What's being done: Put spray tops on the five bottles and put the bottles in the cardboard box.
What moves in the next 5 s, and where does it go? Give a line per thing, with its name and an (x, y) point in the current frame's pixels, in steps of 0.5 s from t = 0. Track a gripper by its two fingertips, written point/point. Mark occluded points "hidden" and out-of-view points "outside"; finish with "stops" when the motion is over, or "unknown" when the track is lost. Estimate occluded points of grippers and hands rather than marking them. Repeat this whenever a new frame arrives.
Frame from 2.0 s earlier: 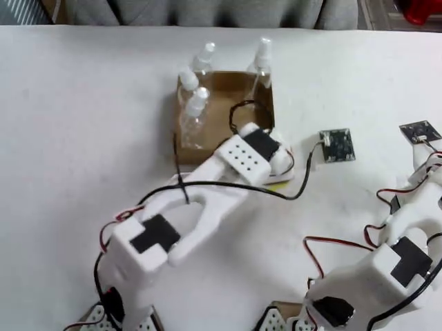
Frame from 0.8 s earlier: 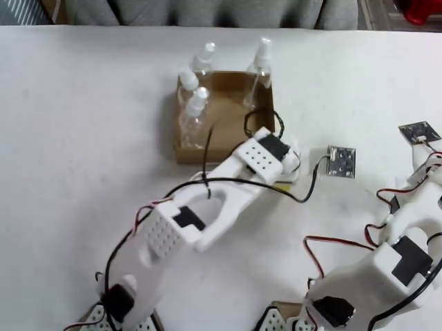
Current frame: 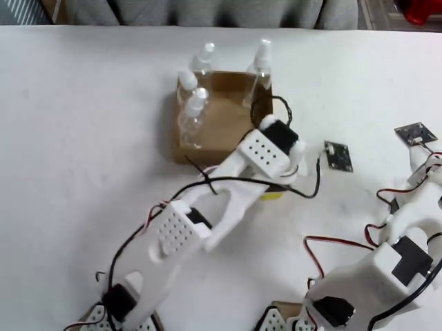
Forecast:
white spray top: hidden hidden hidden (151, 123) (76, 80) (19, 35) (117, 48) (133, 81) (127, 88) (122, 90) (127, 108)
clear plastic bottle: hidden hidden hidden hidden hidden (221, 146) (190, 180) (185, 190) (183, 192) (181, 195) (181, 196)
left gripper: (261, 186)/(266, 197) (235, 197)/(238, 208) (208, 176)/(215, 187) (158, 135)/(175, 143) (65, 80)/(90, 76) (7, 38)/(39, 24) (101, 34)/(133, 35) (115, 64)/(148, 64) (108, 76)/(142, 73) (102, 81)/(136, 77) (108, 98)/(140, 95)
right gripper: (391, 203)/(417, 201) (385, 209)/(413, 207) (376, 209)/(404, 208) (351, 205)/(382, 202) (276, 169)/(311, 163) (202, 154)/(238, 140) (171, 189)/(201, 166) (167, 199)/(195, 174) (165, 202)/(193, 177) (163, 206)/(190, 180) (162, 207)/(189, 180)

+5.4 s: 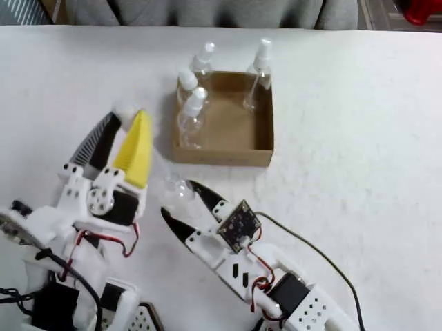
white spray top: (131, 122) (149, 139) (158, 150) (172, 157) (200, 141) (223, 116) (226, 104) (234, 138) (249, 156) (263, 150) (276, 144)
clear plastic bottle: (180, 196) (180, 196) (181, 196) (187, 193) (207, 177) (216, 156) (206, 149) (196, 156) (203, 156) (219, 151) (235, 146)
left gripper: (113, 112)/(144, 110) (135, 131)/(163, 132) (143, 136)/(179, 141) (140, 139)/(183, 146) (119, 139)/(154, 143) (157, 160)/(169, 164) (199, 187)/(210, 201) (200, 184)/(210, 200) (158, 167)/(170, 179) (95, 146)/(111, 151) (32, 126)/(52, 123)
right gripper: (162, 208)/(189, 180) (162, 208)/(189, 180) (162, 208)/(189, 180) (166, 204)/(193, 177) (185, 180)/(217, 159) (196, 153)/(235, 140) (191, 144)/(229, 135) (186, 155)/(226, 154) (196, 157)/(235, 160) (212, 149)/(250, 154) (227, 142)/(264, 148)

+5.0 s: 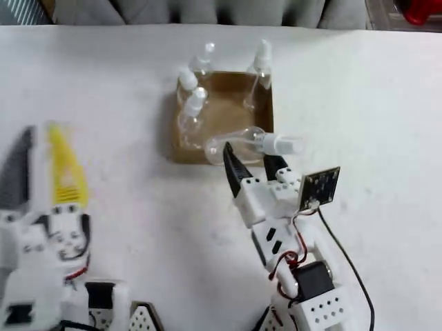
white spray top: (276, 144) (276, 144) (276, 144) (277, 144) (282, 131) (277, 97) hidden hidden hidden hidden hidden
clear plastic bottle: (235, 146) (235, 146) (235, 146) (235, 146) (248, 135) (257, 109) (259, 99) (260, 98) (260, 102) (258, 108) (257, 109)
left gripper: (32, 126)/(52, 123) (0, 207)/(0, 203) (0, 209)/(0, 205) (0, 174)/(0, 170) (20, 138)/(22, 135) (80, 155)/(88, 153) (107, 163)/(119, 162) (110, 163)/(122, 162) (112, 163)/(124, 162) stops
right gripper: (227, 142)/(264, 148) (227, 142)/(264, 148) (227, 142)/(264, 148) (228, 141)/(265, 148) (238, 131)/(274, 136) (246, 105)/(278, 108) (244, 98)/(275, 98) (245, 101)/(275, 99) (246, 105)/(275, 103) (243, 113)/(273, 108) (242, 115)/(272, 109)

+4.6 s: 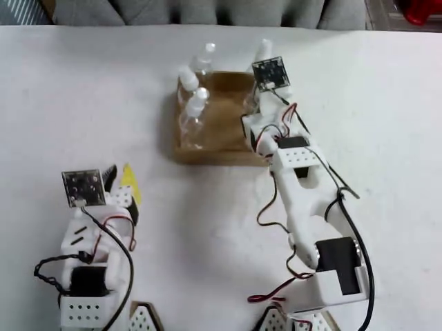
clear plastic bottle: (257, 109) (257, 109) (257, 109) (257, 109) (257, 109) (257, 112) (258, 116) hidden hidden hidden (258, 124)
right gripper: (242, 115)/(272, 110) (242, 114)/(272, 109) (242, 114)/(272, 109) (242, 114)/(272, 109) (242, 113)/(272, 109) (243, 112)/(273, 111) (244, 113)/(274, 113) (242, 118)/(273, 116) (240, 121)/(272, 117) (241, 118)/(275, 116) (247, 128)/(281, 125)

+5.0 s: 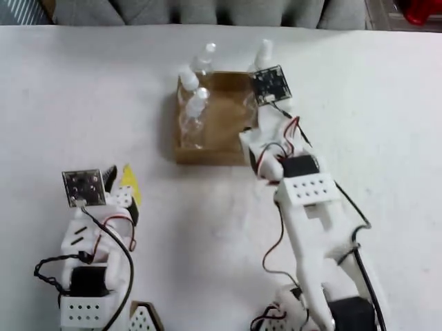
left gripper: (115, 164)/(127, 163) (115, 164)/(127, 163) (126, 164)/(138, 164) (141, 158)/(153, 160) (168, 136)/(180, 141) (170, 140)/(182, 145) (184, 182)/(193, 189) (192, 186)/(201, 193) (193, 191)/(202, 199) (188, 197)/(197, 206) (183, 204)/(192, 213)
right gripper: (247, 128)/(281, 125) (260, 177)/(291, 172) (280, 206)/(309, 201) (297, 228)/(323, 223) (304, 218)/(323, 216) (304, 217)/(323, 216) (304, 219)/(323, 217) (295, 225)/(315, 221) (292, 229)/(311, 224) stops

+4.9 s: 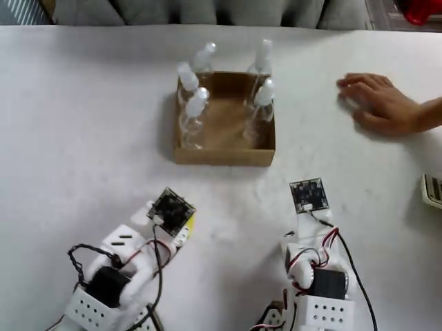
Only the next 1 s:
left gripper: (184, 202)/(193, 211) (178, 210)/(187, 219) (172, 219)/(180, 227)

